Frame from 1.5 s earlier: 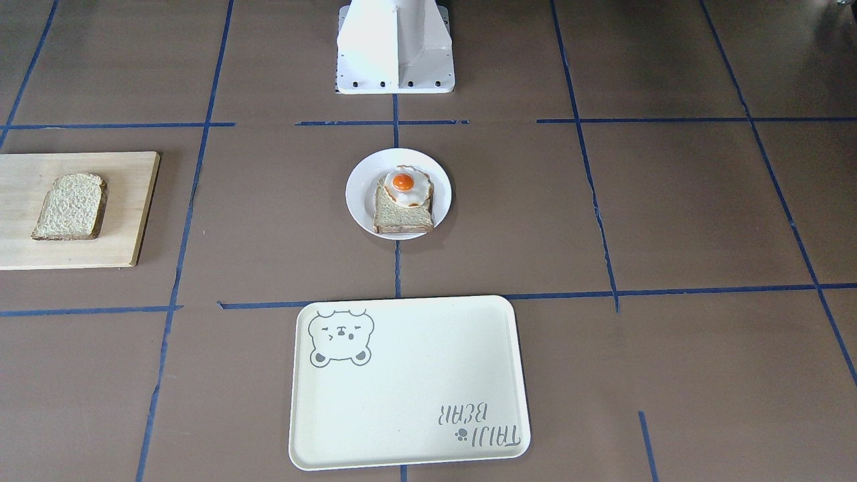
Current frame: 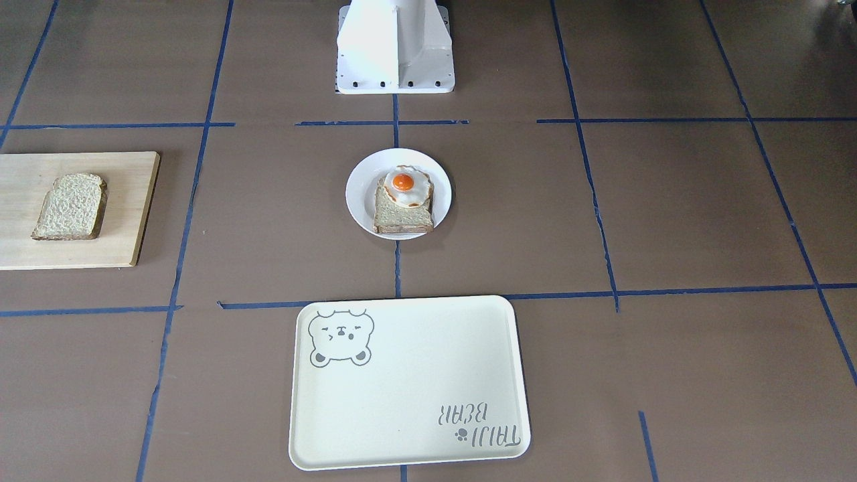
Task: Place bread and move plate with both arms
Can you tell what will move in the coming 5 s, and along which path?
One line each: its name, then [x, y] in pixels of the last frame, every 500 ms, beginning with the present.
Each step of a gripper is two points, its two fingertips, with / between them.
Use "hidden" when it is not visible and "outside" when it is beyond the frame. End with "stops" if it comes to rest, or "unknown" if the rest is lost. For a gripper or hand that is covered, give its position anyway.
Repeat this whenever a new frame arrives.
robot's right gripper: outside outside outside outside outside outside [44, 205]/outside [61, 205]/[20, 205] [59, 207]/[24, 206] [56, 207]/[32, 207] [58, 207]/[34, 206]

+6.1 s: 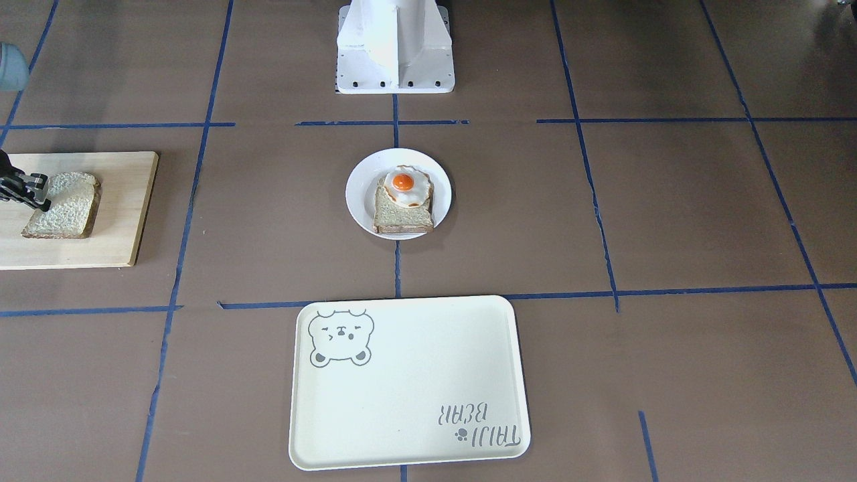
plain bread slice: [63, 206] [115, 212] [167, 218] [220, 225] [283, 216] [348, 207] [400, 199] [401, 196] stops
robot's left gripper: outside outside outside outside outside outside outside outside outside outside [800, 183]/[763, 178]
robot's right gripper: [51, 207]/[47, 207] [52, 205]/[50, 205] [58, 209]/[55, 209] [193, 215]/[191, 216] [335, 195]/[333, 195] [371, 193]/[369, 193] [379, 183]/[377, 184] [377, 185]/[373, 186] [372, 194]/[338, 204] [298, 218]/[245, 227] [158, 245]/[90, 260]

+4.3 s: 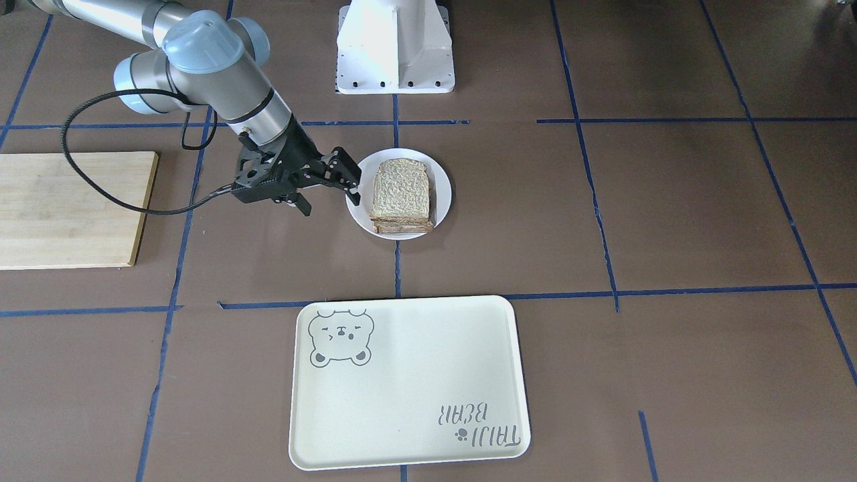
robot's left gripper: outside [854, 177]/[812, 171] [734, 181]/[704, 176] [648, 175]/[627, 171] [522, 165]/[503, 161] [474, 177]/[460, 176] [458, 181]/[447, 181] [448, 179]/[437, 179] [439, 182]/[429, 182] [434, 183]/[428, 183] [424, 170]/[423, 170]
robot's right gripper: [336, 207]/[289, 216] [222, 238]/[160, 249] [74, 245]/[2, 264] outside outside outside outside outside outside outside outside

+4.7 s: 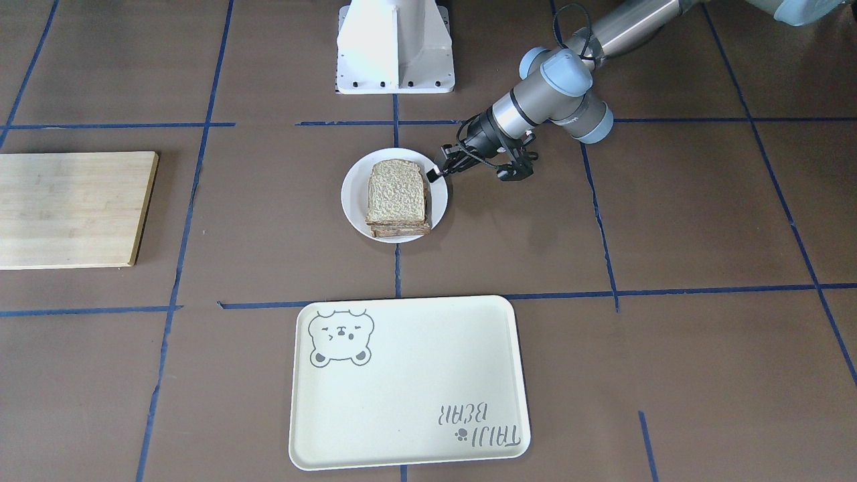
plain bread slice: [396, 194] [390, 192] [385, 190] [389, 231] [404, 314] [419, 376] [430, 381] stops
round white plate: [394, 195] [389, 193] [384, 190] [390, 230] [405, 311] [421, 371] [433, 379] stops
bread slice with brown crust: [399, 208] [395, 206] [390, 204] [398, 244] [417, 324] [432, 383] [439, 390] stops
robot's left gripper: [431, 180]/[428, 179] [422, 165]/[421, 165] [418, 162]/[417, 162] [416, 200]/[416, 200] [425, 287]/[425, 287] [436, 330]/[435, 331] [471, 335]/[466, 343] [575, 298]/[554, 314] [749, 251]/[714, 262] outside/[842, 209] outside

